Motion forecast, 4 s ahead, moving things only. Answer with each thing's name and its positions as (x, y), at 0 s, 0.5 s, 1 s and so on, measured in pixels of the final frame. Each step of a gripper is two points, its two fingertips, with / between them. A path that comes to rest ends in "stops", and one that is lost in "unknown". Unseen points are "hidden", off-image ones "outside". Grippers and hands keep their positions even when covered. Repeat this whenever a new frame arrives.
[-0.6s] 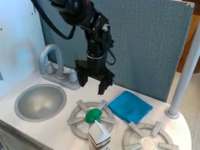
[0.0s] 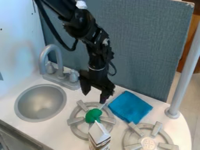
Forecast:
green toy broccoli: (93, 116) (93, 116) (93, 116) (93, 116) (93, 116) (94, 103) (94, 96) (93, 93) (92, 90)
black robot gripper: (85, 95)/(102, 103) (86, 101)/(102, 109) (86, 107)/(102, 114) (86, 112)/(100, 119) (86, 113)/(98, 120) (88, 100)/(98, 104) (86, 94)/(97, 98) (84, 93)/(97, 97) (82, 91)/(96, 96)

